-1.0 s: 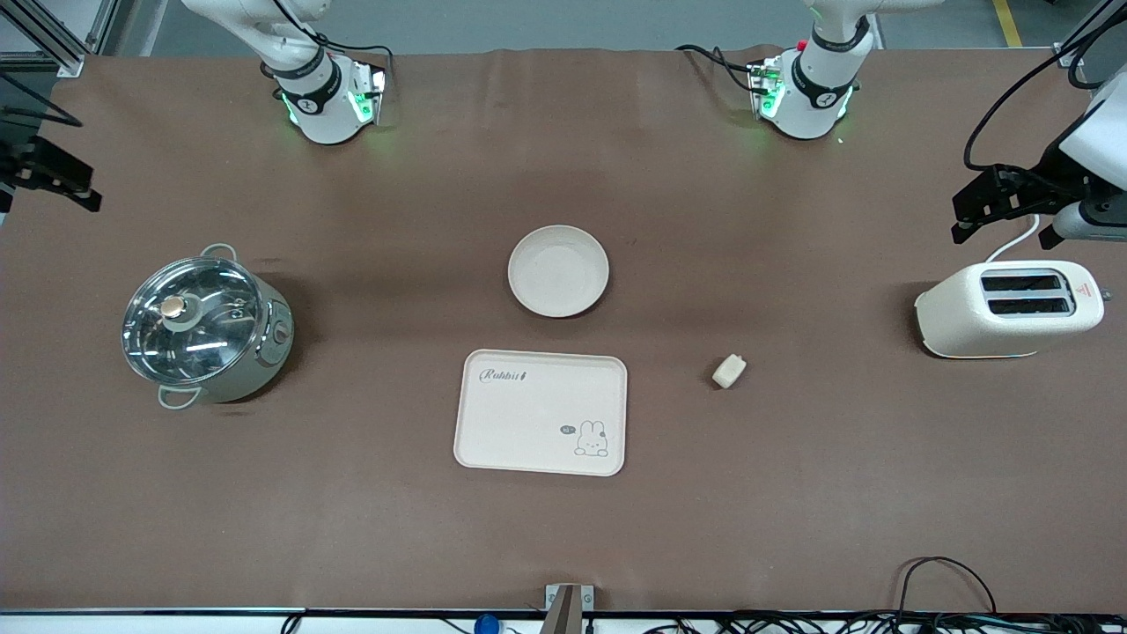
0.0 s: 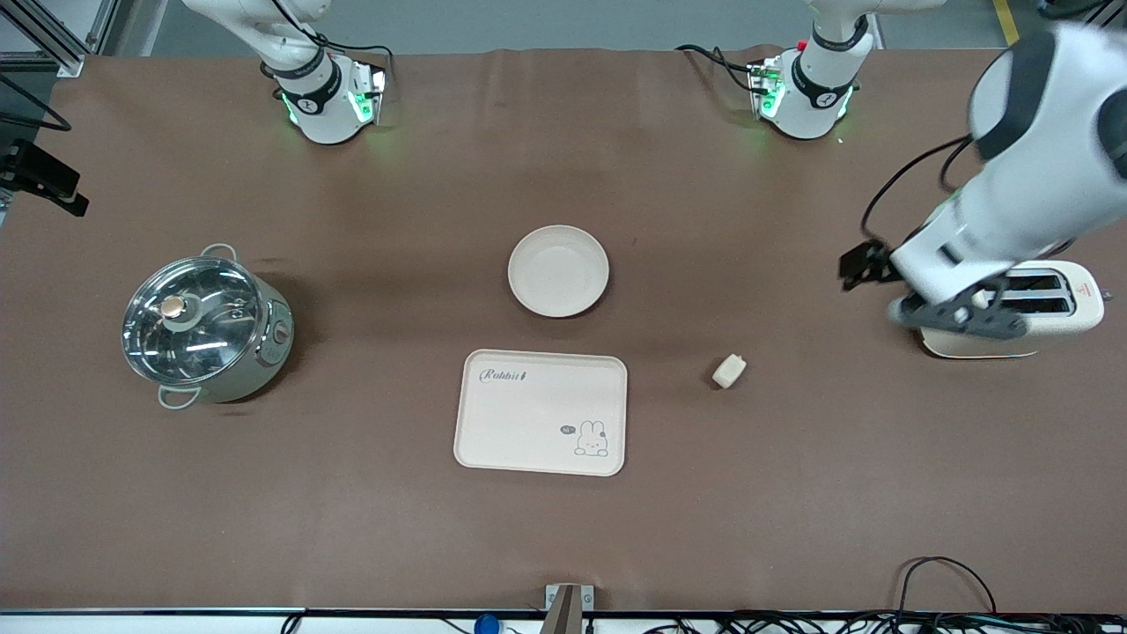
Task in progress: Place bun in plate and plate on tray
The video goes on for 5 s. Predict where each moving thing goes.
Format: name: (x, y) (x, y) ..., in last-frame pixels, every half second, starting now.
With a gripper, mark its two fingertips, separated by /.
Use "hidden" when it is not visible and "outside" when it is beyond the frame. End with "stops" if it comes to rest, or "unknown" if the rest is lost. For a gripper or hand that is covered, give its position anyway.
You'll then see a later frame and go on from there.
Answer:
small white bun: (729, 370) (729, 370) hidden hidden hidden hidden hidden hidden hidden (563, 292) (564, 301)
robot's left gripper: (847, 286)/(914, 297) (700, 366)/(752, 373) (694, 363)/(741, 371) (706, 365)/(748, 377) (713, 370)/(733, 377) (686, 356)/(691, 357) (600, 294)/(604, 294) (562, 280)/(573, 278) (550, 293)/(591, 283) (607, 325)/(657, 318) (731, 369)/(788, 368)
robot's right gripper: outside/(83, 210) (1, 215)/(82, 218) (21, 221)/(102, 220) (136, 261)/(209, 256) (249, 308)/(306, 305) (335, 314)/(387, 311) (409, 294)/(455, 294) (449, 280)/(494, 279) (474, 269)/(514, 270) (496, 271)/(518, 270) (508, 272)/(510, 272)

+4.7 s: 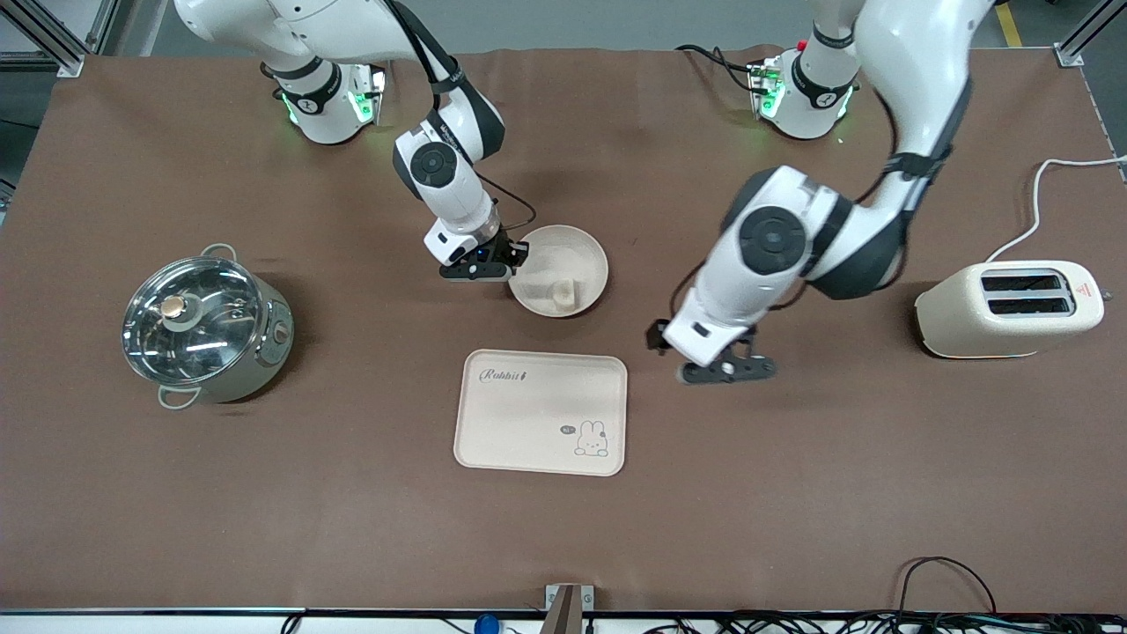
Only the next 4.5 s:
small white bun: (563, 292) (565, 308) (562, 342) (549, 423) (543, 440) (544, 427) stops
round cream plate: (558, 271) (559, 285) (558, 316) (546, 394) (539, 412) (538, 399) stops
robot's left gripper: (661, 350)/(715, 346) (787, 364)/(849, 367) (869, 330)/(938, 335) (961, 270)/(1040, 274) (962, 269)/(1041, 272) (954, 268)/(1033, 272) (966, 271)/(1046, 270) stops
robot's right gripper: (503, 272)/(513, 271) (510, 274)/(512, 274) (510, 298)/(512, 298) (491, 389)/(493, 390) (491, 399)/(493, 400) (490, 389)/(491, 390) (467, 386)/(486, 388) (387, 393)/(433, 402) (234, 368)/(296, 366) (33, 241)/(110, 239)

